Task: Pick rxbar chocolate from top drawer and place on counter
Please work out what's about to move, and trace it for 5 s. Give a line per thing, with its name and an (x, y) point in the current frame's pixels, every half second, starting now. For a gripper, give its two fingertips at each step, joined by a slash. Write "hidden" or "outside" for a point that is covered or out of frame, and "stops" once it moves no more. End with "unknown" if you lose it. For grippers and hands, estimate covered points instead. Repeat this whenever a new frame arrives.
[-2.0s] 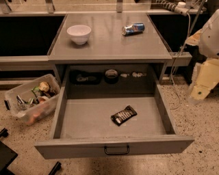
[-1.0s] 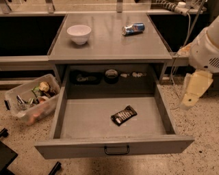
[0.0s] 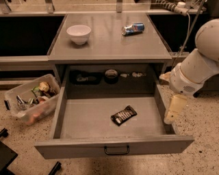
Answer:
robot gripper: (159, 77)/(167, 123) (158, 79)/(166, 125) (147, 83)/(154, 127) (135, 87)/(143, 128) (130, 87)/(138, 127) (123, 87)/(131, 124) (119, 89)/(129, 124) (123, 92)/(132, 127) (125, 95)/(133, 131) (121, 99)/(131, 134) (118, 102)/(129, 135)

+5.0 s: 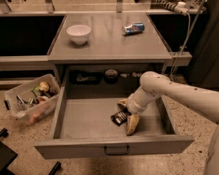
black chocolate rxbar: (124, 116) (124, 116) (124, 116) (124, 116) (124, 116) (124, 109) (121, 90) (120, 78) (115, 65) (110, 52) (105, 38)
robot gripper: (118, 102)/(129, 135) (117, 106)/(126, 131) (116, 110)/(123, 126) (115, 113)/(121, 123) (116, 112)/(121, 123) (115, 105)/(120, 116) (112, 87)/(117, 98) (111, 75)/(116, 87) (105, 61)/(112, 72) (100, 46)/(107, 58) (95, 33)/(103, 45)

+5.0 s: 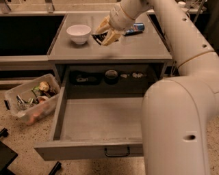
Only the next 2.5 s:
black chocolate rxbar: (105, 38) (109, 39) (112, 40) (114, 46) stops
robot gripper: (95, 33)/(103, 45) (100, 34)/(105, 45) (104, 36)/(108, 46) (106, 44)/(109, 51) stops

